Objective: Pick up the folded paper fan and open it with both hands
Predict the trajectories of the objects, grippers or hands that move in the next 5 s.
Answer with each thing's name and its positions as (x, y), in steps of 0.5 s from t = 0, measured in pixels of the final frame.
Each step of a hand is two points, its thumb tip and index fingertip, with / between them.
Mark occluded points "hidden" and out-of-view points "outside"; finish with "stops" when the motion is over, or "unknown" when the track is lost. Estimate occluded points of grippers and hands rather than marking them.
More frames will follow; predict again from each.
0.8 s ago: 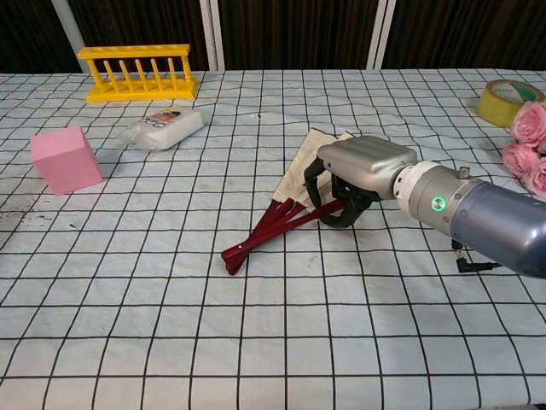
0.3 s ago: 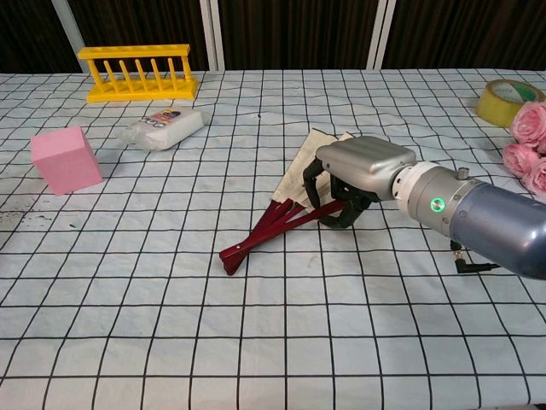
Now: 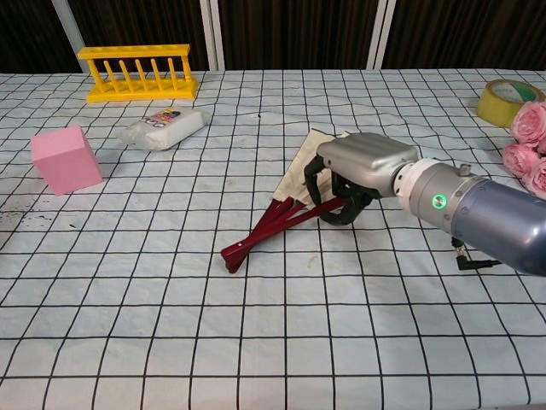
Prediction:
paper folding fan with red ribs: (309, 188) (306, 184) (283, 147) (260, 92) (261, 91) (265, 85) (271, 66) (263, 43) (254, 19) (247, 11) (240, 9)
left robot hand: outside outside outside outside outside outside (45, 82)/(65, 18) (79, 80)/(61, 41) (111, 80)/(122, 20) (149, 89)/(162, 36) (184, 94)/(193, 49)
right robot hand: (322, 215)/(320, 207) (321, 210)/(317, 201) (299, 166)/(295, 155) (288, 91)/(282, 79) (284, 59)/(278, 46) (283, 50)/(278, 37) (276, 26)/(275, 12) outside outside outside outside

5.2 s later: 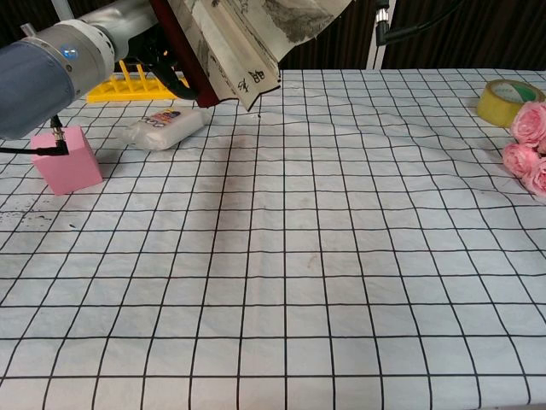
paper folding fan with red ribs: (237, 9) (241, 10) (232, 6) (241, 5) (277, 12) (310, 24) (335, 38) (352, 47) (368, 56) (374, 76) (337, 115)
left robot hand: (197, 96)/(203, 53) (211, 97)/(213, 79) (199, 83)/(197, 71) (173, 57)/(174, 44) (156, 46)/(154, 32) (147, 43)/(142, 29) (147, 38)/(140, 23) (156, 35)/(148, 20) (165, 38)/(158, 23) (177, 60)/(169, 45) (177, 85)/(160, 75)
right robot hand: outside outside outside outside outside outside (456, 5)/(452, 1) (478, 12)/(473, 2) (495, 21)/(492, 8) (515, 57)/(515, 42) (523, 139)/(544, 98)

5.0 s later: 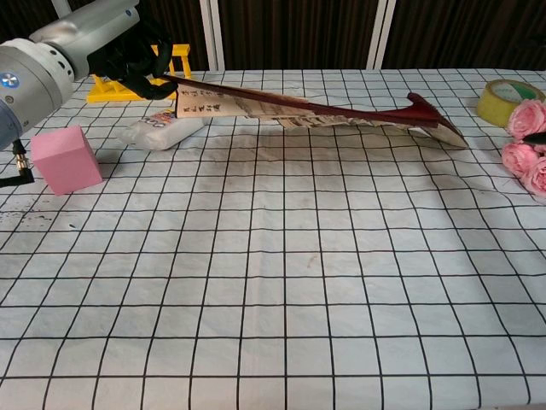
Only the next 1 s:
paper folding fan with red ribs: (337, 115) (324, 145) (317, 175)
left robot hand: (177, 85)/(160, 75) (163, 119)/(148, 109) (128, 167)/(158, 101)
right robot hand: (523, 139)/(544, 98) (524, 99)/(544, 70) (531, 94)/(544, 67)

